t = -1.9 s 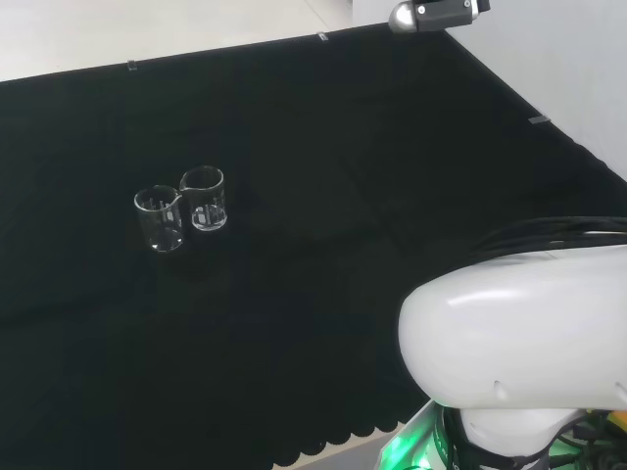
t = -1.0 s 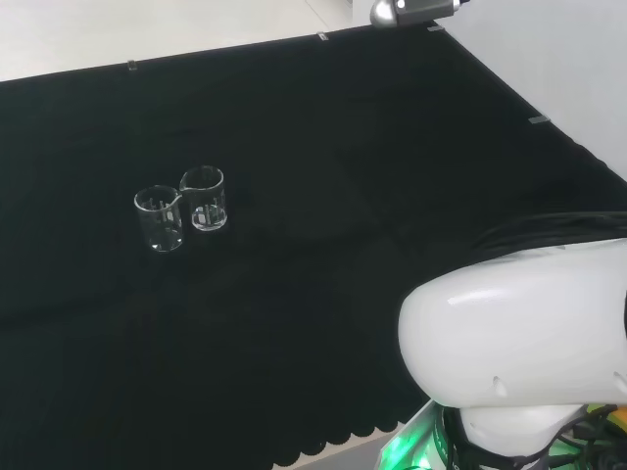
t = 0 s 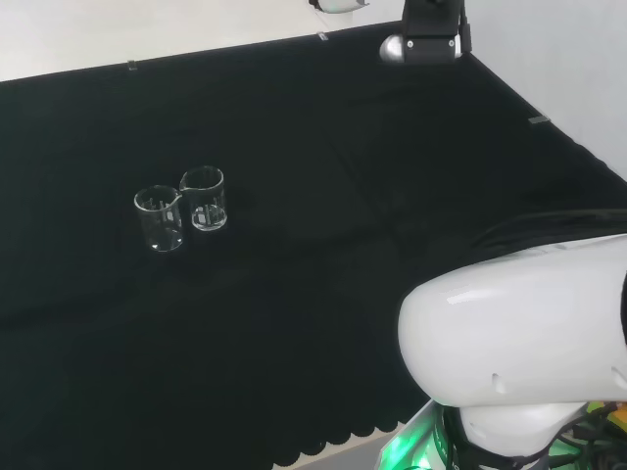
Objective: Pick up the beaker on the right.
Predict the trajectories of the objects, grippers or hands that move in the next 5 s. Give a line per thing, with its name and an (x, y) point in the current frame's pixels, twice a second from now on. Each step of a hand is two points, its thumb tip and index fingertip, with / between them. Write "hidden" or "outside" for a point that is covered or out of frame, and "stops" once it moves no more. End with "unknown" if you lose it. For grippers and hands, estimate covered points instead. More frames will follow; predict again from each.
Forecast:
five-fingered robot hand: outside outside (309, 47)/(322, 5) (318, 63)/(329, 16) (318, 74)/(324, 28) (314, 94)/(316, 49) (306, 121)/(303, 75) (291, 132)/(282, 85) (279, 142)/(267, 95) (266, 154)/(252, 107) (251, 164)/(236, 116)

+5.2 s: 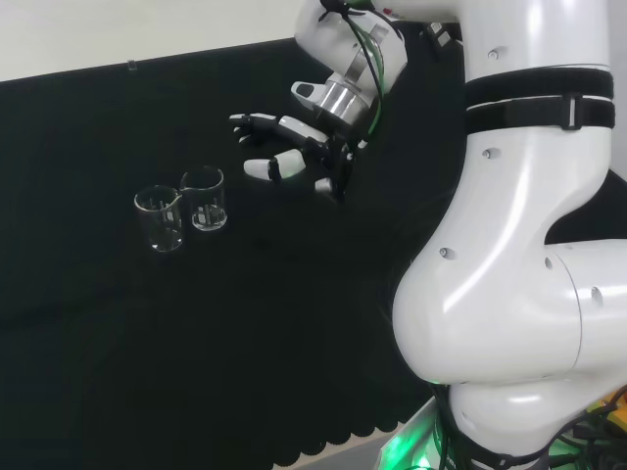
five-fingered robot hand: (245, 166)/(230, 117) (233, 177)/(217, 127) (226, 185)/(209, 136) (222, 189)/(204, 141) (219, 192)/(200, 146) (215, 196)/(195, 151) (211, 199)/(189, 155) (207, 203)/(183, 160) (203, 206)/(178, 164) stops

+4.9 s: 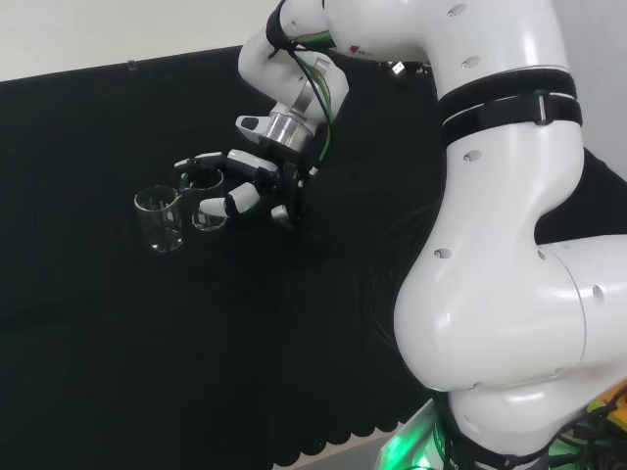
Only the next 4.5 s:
clear glass beaker with liquid: (205, 198) (205, 198) (205, 198) (205, 198) (205, 198) (207, 202) (212, 195) (218, 179) (223, 174) (227, 172)
five-fingered robot hand: (201, 206)/(175, 165) (200, 206)/(176, 174) (198, 206)/(176, 174) (196, 204)/(175, 173) (195, 206)/(180, 181) (196, 214)/(186, 186) (201, 209)/(191, 178) (208, 195)/(197, 162) (213, 190)/(200, 157) (218, 188)/(203, 155)

